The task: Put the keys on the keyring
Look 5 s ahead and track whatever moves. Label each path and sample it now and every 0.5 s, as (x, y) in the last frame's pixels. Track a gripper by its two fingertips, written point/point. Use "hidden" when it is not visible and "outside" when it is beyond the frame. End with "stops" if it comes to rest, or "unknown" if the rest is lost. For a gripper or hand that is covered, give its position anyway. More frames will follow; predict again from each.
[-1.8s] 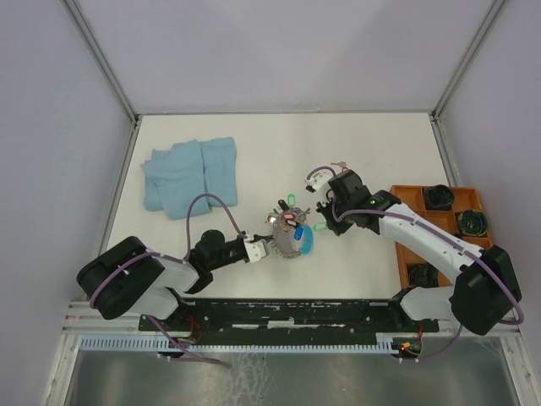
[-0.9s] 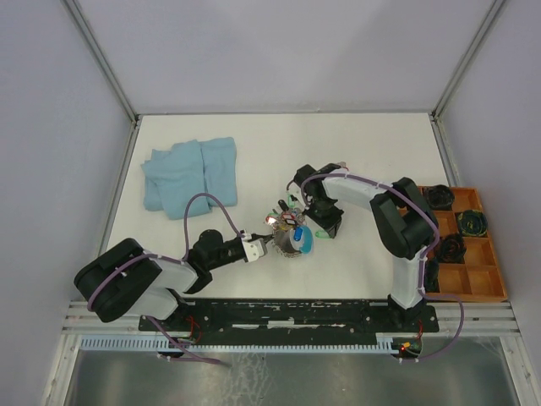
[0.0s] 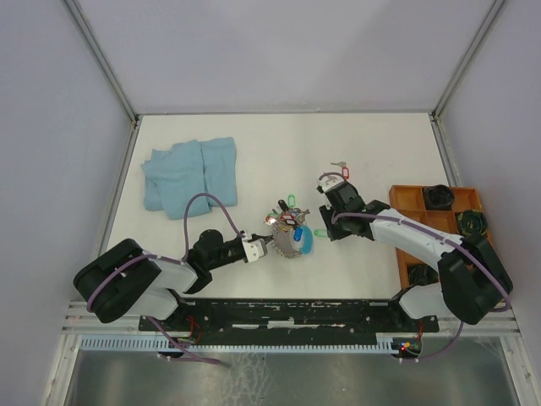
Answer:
key with green tag: (324, 233) (322, 232) (320, 231) (319, 230) (318, 229) (316, 229) (315, 228) (315, 228) (315, 229) (311, 229) (298, 234)
robot's right gripper: (329, 234)/(336, 231) (333, 232)/(338, 231) (328, 231)/(332, 230) (323, 230)/(328, 229) (323, 228)/(328, 227) (321, 229)/(323, 229) (320, 229)/(320, 229) (320, 231)/(320, 231) (321, 227)/(321, 227) (310, 224)/(310, 224) (294, 233)/(294, 233)

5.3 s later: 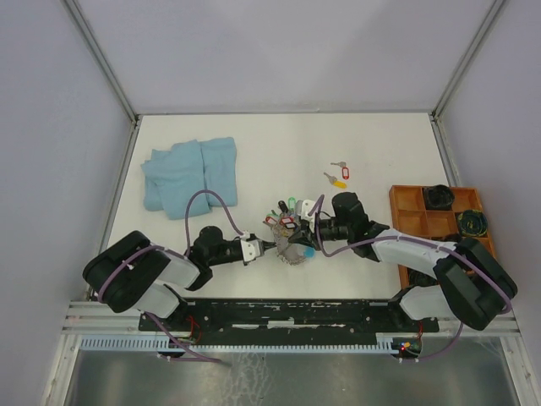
robot's right gripper: (288, 240)/(288, 240) (282, 245)/(282, 245) (284, 245)/(284, 245) (283, 249)/(283, 249) (283, 247)/(283, 247) (283, 247)/(283, 247) (282, 249)/(282, 249) (279, 248)/(279, 248) (278, 247)/(278, 247) (279, 242)/(279, 242) (293, 235)/(293, 235)

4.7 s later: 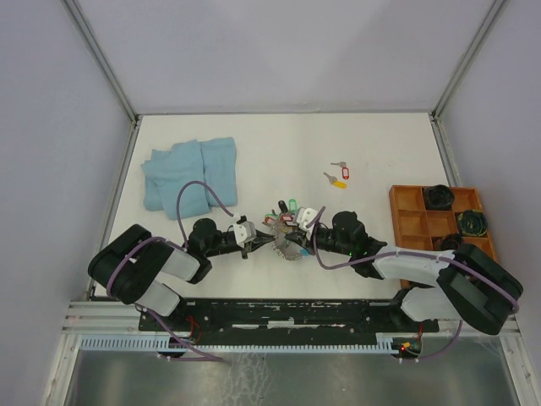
robot's right gripper: (285, 237)/(285, 237) (314, 231)/(314, 231) (343, 239)/(343, 239) (337, 231)/(337, 231) (334, 230)/(343, 229) (312, 231)/(319, 227) (288, 244)/(292, 230) (281, 242)/(282, 234) (279, 246)/(279, 239) stops

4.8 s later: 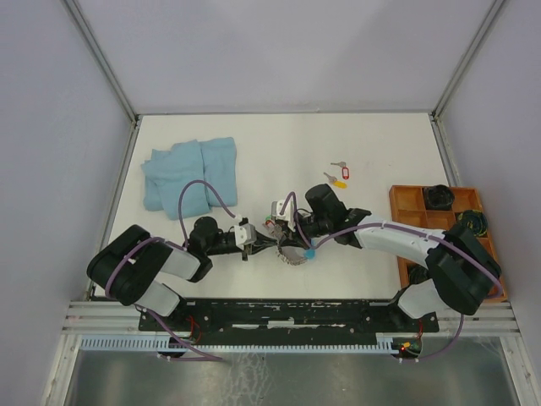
robot's left gripper: (277, 242)/(277, 242) (277, 243)/(277, 244) (277, 242)/(277, 244) (278, 244)/(278, 246) (278, 247)/(278, 247) (277, 243)/(277, 243) (274, 234)/(274, 234) stops
robot's right gripper: (280, 243)/(280, 243) (281, 242)/(281, 242) (281, 243)/(281, 243) (279, 245)/(279, 245) (280, 248)/(280, 242) (293, 235)/(301, 219) (316, 231)/(340, 218) (330, 231)/(348, 228) (335, 231)/(338, 230) stops

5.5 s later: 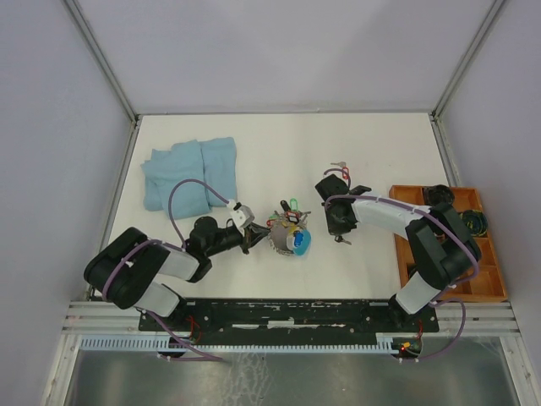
key with green tag: (341, 237) (335, 229) (326, 229) (330, 238) (329, 238) (328, 238) (328, 237) (325, 231) (321, 230) (325, 236) (333, 254)
robot's right gripper: (338, 233)/(338, 233) (333, 224)/(333, 224) (329, 228)/(329, 228) (333, 243)/(334, 243) (328, 236)/(336, 235) (330, 242)/(335, 242) (333, 239)/(333, 239) (329, 228)/(329, 228) (322, 229)/(322, 229) (327, 236)/(327, 236) (334, 251)/(334, 251)

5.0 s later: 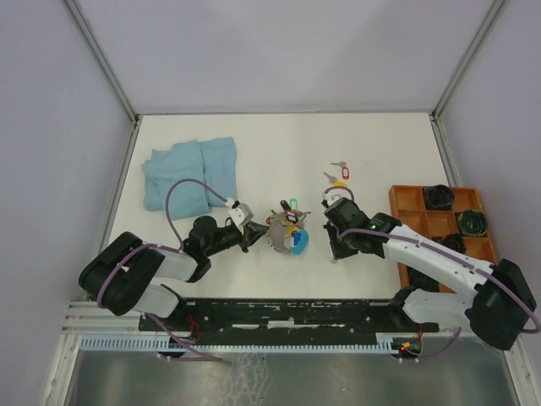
key with green tag: (334, 256) (334, 250) (334, 250) (334, 248) (334, 248) (332, 249) (332, 249) (330, 249) (328, 249) (326, 249) (320, 242)
robot's right gripper: (334, 252)/(334, 252) (330, 237)/(330, 237) (330, 237)/(331, 237) (329, 235)/(335, 233) (327, 239)/(333, 238) (327, 239)/(328, 239) (325, 238)/(325, 238) (325, 240)/(326, 240) (323, 239)/(324, 239) (322, 239)/(323, 239) (320, 235)/(320, 235)

